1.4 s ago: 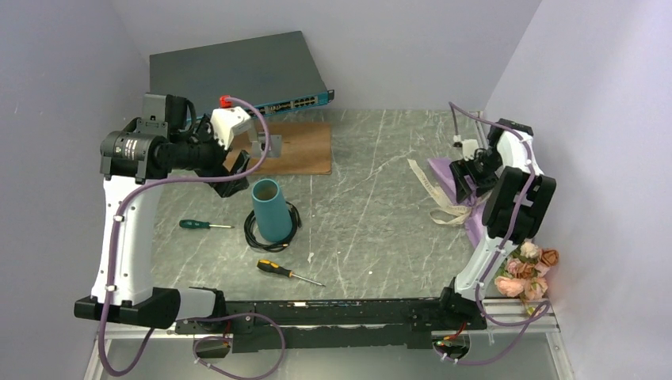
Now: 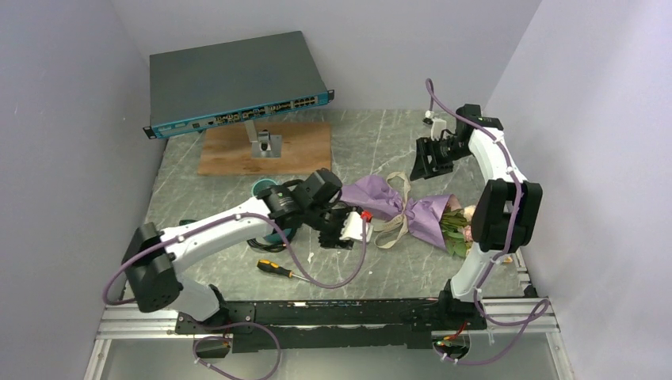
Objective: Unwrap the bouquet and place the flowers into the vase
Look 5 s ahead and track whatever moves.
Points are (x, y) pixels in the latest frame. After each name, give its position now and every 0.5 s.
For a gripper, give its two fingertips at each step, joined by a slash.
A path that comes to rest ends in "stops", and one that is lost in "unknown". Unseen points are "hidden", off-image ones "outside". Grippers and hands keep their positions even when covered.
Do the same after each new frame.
robot's left gripper: (356, 231)/(351, 248) (365, 235)/(361, 250) (353, 222)/(350, 236) (357, 220)/(353, 236) (361, 211)/(359, 229) (356, 225)/(356, 225) (364, 211)/(364, 211) (376, 177)/(376, 177) (379, 174)/(379, 174) (368, 173)/(369, 194) (370, 215)/(367, 227)
robot's right gripper: (410, 178)/(423, 177) (401, 181)/(409, 183) (408, 172)/(411, 172) (410, 177)/(415, 177) (406, 187)/(412, 187) (405, 186)/(412, 186) (398, 183)/(407, 182) (388, 181)/(390, 179) (380, 186)/(383, 185) (387, 183)/(387, 183) (393, 183)/(393, 183)

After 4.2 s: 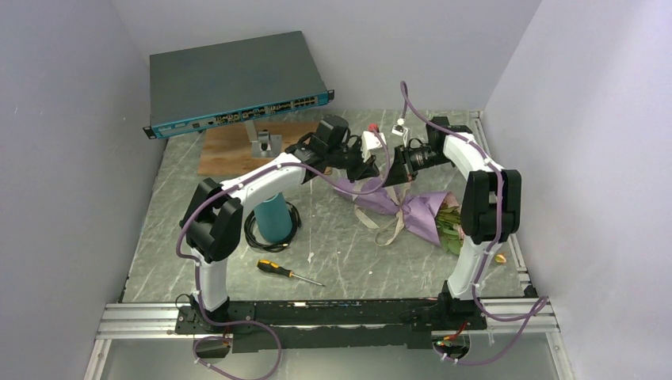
bouquet in purple wrapping paper: (424, 215) (426, 214) (427, 214) (428, 213) (428, 213) (430, 213) (431, 212) (432, 212) (434, 207) (439, 208) (445, 217)
cream ribbon: (385, 207) (390, 207) (391, 206) (393, 205) (394, 205) (394, 203) (395, 199) (396, 197) (397, 193) (401, 198) (406, 208)
robot's left gripper: (378, 171)/(379, 174) (368, 200)/(365, 215) (367, 221)/(365, 234) (382, 216)/(379, 233) (386, 215)/(384, 235) (381, 231)/(381, 231) (349, 224)/(350, 227) (355, 201)/(359, 216) (354, 206)/(354, 206) (347, 199)/(347, 200) (349, 196)/(357, 208)
robot's right gripper: (382, 185)/(382, 184) (388, 183)/(388, 183) (394, 181)/(394, 181) (394, 182)/(394, 182) (394, 181)/(394, 181) (398, 180)/(398, 180) (400, 179)/(400, 179) (399, 178)/(399, 178) (408, 174)/(408, 174) (417, 180)/(417, 180) (412, 193)/(412, 193)

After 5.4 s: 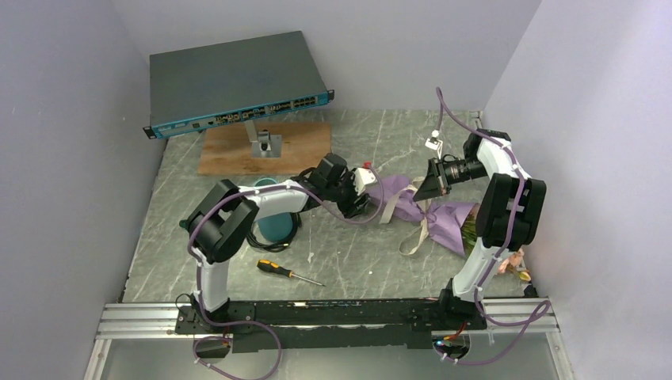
bouquet in purple wrapping paper: (449, 223) (449, 223) (443, 231) (429, 233) (428, 233) (427, 234) (426, 234) (425, 234) (424, 232) (418, 218) (403, 208)
cream ribbon: (410, 214) (413, 215) (403, 223) (394, 230) (393, 232) (391, 229) (390, 226) (390, 226) (388, 220) (388, 207) (387, 198)
robot's left gripper: (360, 197)/(366, 212) (356, 162)/(361, 178) (370, 180)/(372, 201) (376, 199)/(372, 224) (379, 204)/(378, 227) (370, 221)/(370, 221) (370, 221)/(370, 221) (369, 219)/(369, 219) (365, 219)/(365, 219) (356, 228)/(356, 228) (347, 237)/(347, 237)
robot's right gripper: (414, 199)/(414, 199) (418, 213)/(418, 213) (398, 214)/(398, 213) (387, 214)/(387, 214) (382, 214)/(382, 214) (400, 187)/(405, 181) (378, 188)/(391, 181) (377, 192)/(388, 186) (385, 179)/(385, 179) (398, 154)/(398, 153) (410, 150)/(410, 150)

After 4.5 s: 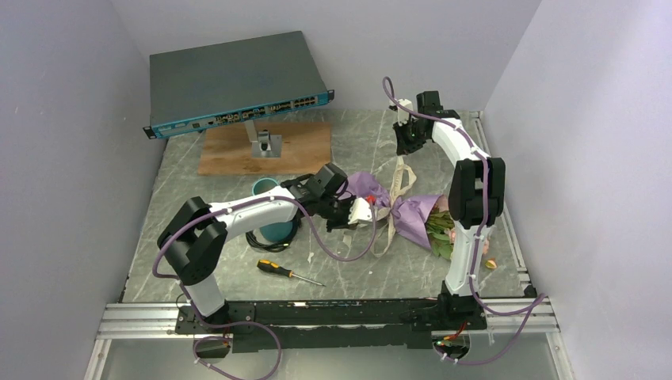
bouquet in purple wrapping paper: (418, 217) (401, 207) (401, 208) (400, 210) (398, 214) (393, 225) stops
cream ribbon: (388, 206) (386, 197) (389, 196) (392, 194) (397, 193) (402, 191) (406, 189) (407, 189) (396, 198) (388, 203) (387, 204)
robot's left gripper: (355, 229)/(355, 229) (347, 237)/(347, 237) (343, 244)/(343, 244) (338, 248)/(338, 248) (332, 255)/(332, 255) (316, 265)/(316, 265) (310, 270)/(310, 270) (308, 272)/(308, 272) (317, 252)/(313, 269) (345, 227)/(347, 247) (349, 224)/(351, 246)
robot's right gripper: (398, 154)/(399, 153) (410, 150)/(410, 150) (423, 150)/(423, 150) (431, 144)/(431, 144) (456, 130)/(456, 130) (467, 127)/(467, 126) (490, 115)/(490, 114) (504, 109)/(504, 109) (482, 121)/(499, 114) (423, 155)/(439, 148) (384, 187)/(401, 182)

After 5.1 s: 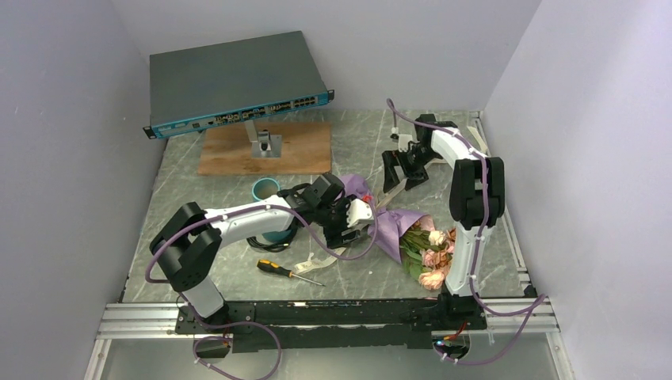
bouquet in purple wrapping paper: (393, 229) (393, 229) (393, 229) (393, 229) (399, 218) (405, 206) (407, 203) (410, 199) stops
cream ribbon: (387, 204) (387, 203) (387, 203) (387, 203) (386, 202) (384, 201) (383, 203) (384, 209) (385, 212) (385, 216) (382, 221)
robot's left gripper: (349, 224)/(351, 245) (347, 225)/(349, 247) (347, 229)/(349, 252) (351, 240)/(351, 242) (346, 246)/(346, 246) (331, 262)/(331, 262) (314, 279)/(314, 279) (299, 298)/(299, 298) (300, 297)/(299, 300) (326, 257)/(322, 276) (368, 211)/(371, 232)
robot's right gripper: (385, 191)/(405, 189) (388, 186)/(411, 191) (395, 192)/(395, 192) (393, 188)/(393, 188) (397, 183)/(397, 183) (410, 170)/(410, 170) (411, 166)/(411, 167) (415, 161)/(415, 161) (411, 158)/(415, 160) (398, 162)/(415, 169) (401, 185)/(417, 188)

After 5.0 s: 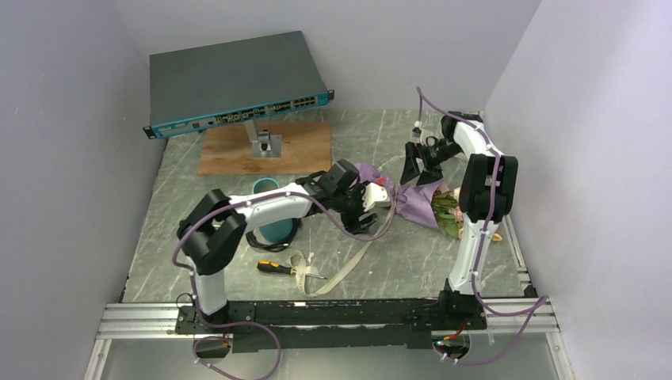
bouquet in purple wrapping paper: (412, 199) (415, 208) (415, 206) (415, 208) (414, 210) (412, 212) (410, 214) stops
robot's left gripper: (366, 212)/(369, 232) (381, 214)/(388, 233) (378, 214)/(385, 231) (379, 212)/(387, 231) (382, 219)/(389, 235) (388, 223)/(388, 223) (388, 197)/(388, 197) (383, 190)/(385, 212) (377, 170)/(372, 193) (375, 191)/(367, 209) (369, 205)/(365, 214)
robot's right gripper: (401, 183)/(416, 186) (404, 199)/(417, 201) (411, 177)/(425, 175) (416, 209)/(431, 205) (419, 214)/(425, 213) (420, 216)/(421, 216) (417, 221)/(417, 221) (415, 220)/(415, 220) (414, 221)/(414, 220) (413, 220)/(417, 219) (403, 181)/(415, 180)

